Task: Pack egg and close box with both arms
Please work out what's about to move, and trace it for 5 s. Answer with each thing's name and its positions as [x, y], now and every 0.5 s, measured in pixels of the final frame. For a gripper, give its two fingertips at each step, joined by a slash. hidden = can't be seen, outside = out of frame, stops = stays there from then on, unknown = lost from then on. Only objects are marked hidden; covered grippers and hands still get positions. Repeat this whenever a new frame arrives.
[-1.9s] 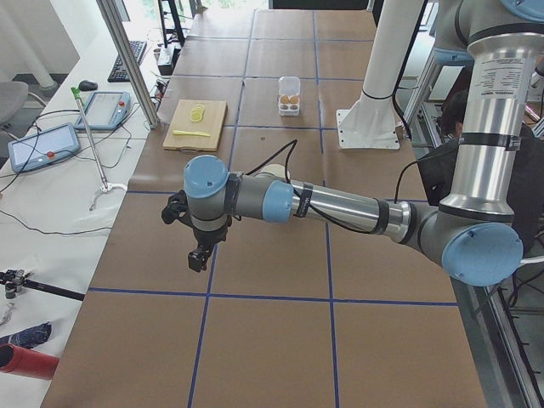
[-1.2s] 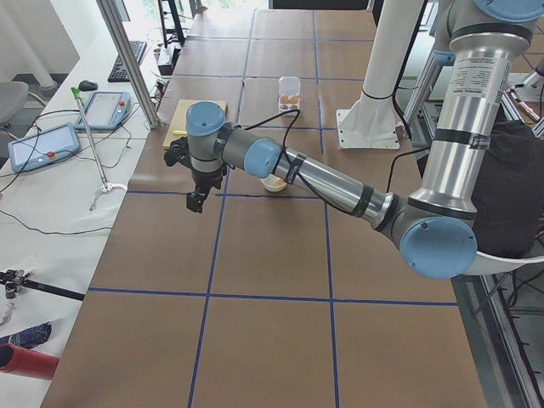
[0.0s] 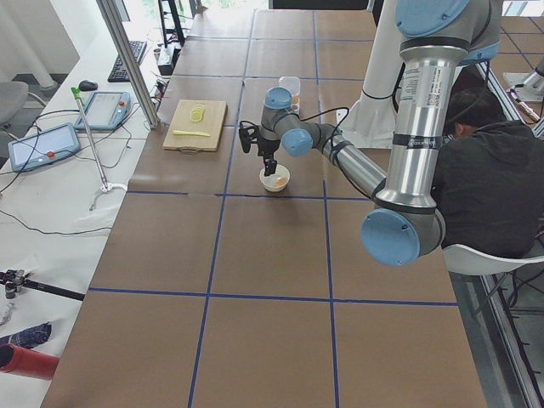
robot's left gripper: [266, 176]/[261, 157] [270, 174]/[264, 158] [272, 178]/[267, 164] [276, 181]/[270, 168] [278, 183]/[272, 170] [279, 183]/[274, 171] stops

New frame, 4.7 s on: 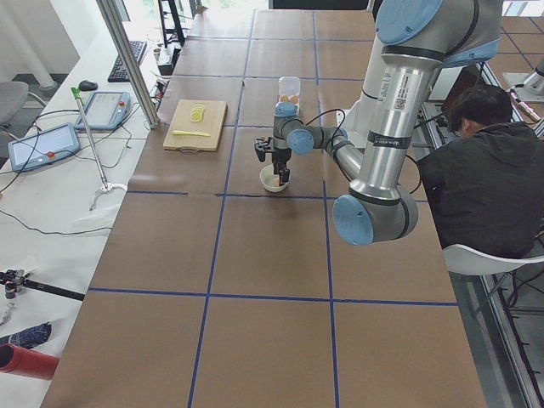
brown egg: [279, 182] [279, 180] [278, 180] [278, 179] [276, 175] [274, 151] [272, 125] [274, 105] [278, 101] [281, 101] [284, 103]
robot's left gripper: [282, 187]/[277, 175] [282, 185]/[277, 174] [281, 185]/[278, 176] [281, 184]/[278, 177] [280, 181]/[277, 174] [281, 163]/[277, 156] [273, 129]/[270, 121] [275, 110]/[275, 101] [278, 104]/[279, 96] [283, 106]/[285, 98] [286, 105]/[288, 96]

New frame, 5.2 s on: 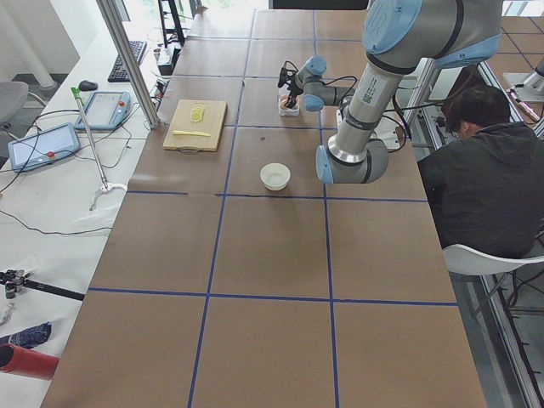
robot's left gripper: [286, 106]/[289, 92] [281, 100]/[285, 83] [269, 103]/[274, 87] [250, 107]/[256, 91] [232, 122]/[240, 107] [216, 140]/[228, 127] [206, 149]/[221, 136] [206, 153]/[221, 140] [206, 157]/[221, 145] [206, 178]/[222, 163] [186, 215]/[206, 197]
robot's right gripper: outside outside outside [271, 17]/[273, 14] [277, 46]/[279, 43] [285, 61]/[285, 61] [289, 75]/[289, 75] [289, 90]/[289, 90] [291, 99]/[291, 99] [282, 85]/[282, 82] [265, 58]/[265, 52]

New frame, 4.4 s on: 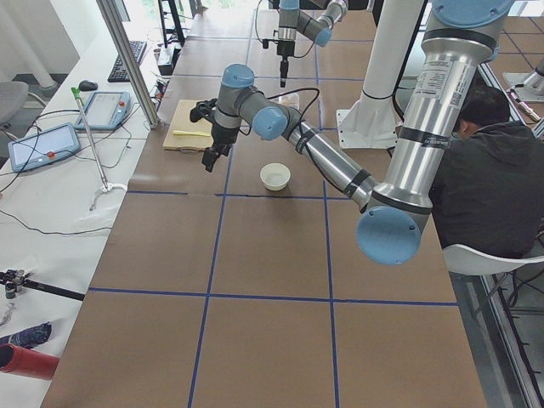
robot's left gripper: [209, 171]/[224, 157] [191, 205]/[209, 188] [173, 246]/[195, 226] [180, 286]/[203, 262] [201, 293]/[220, 266] [202, 297]/[220, 269] [205, 301]/[222, 273] [207, 303]/[222, 274] [208, 301]/[219, 271] [210, 294]/[218, 264] [215, 287]/[224, 258]
robot's right gripper: [286, 91]/[286, 89] [269, 64]/[269, 59] [258, 35]/[255, 26] [265, 7]/[261, 0] [275, 1]/outside [277, 3]/outside [274, 6]/outside stops

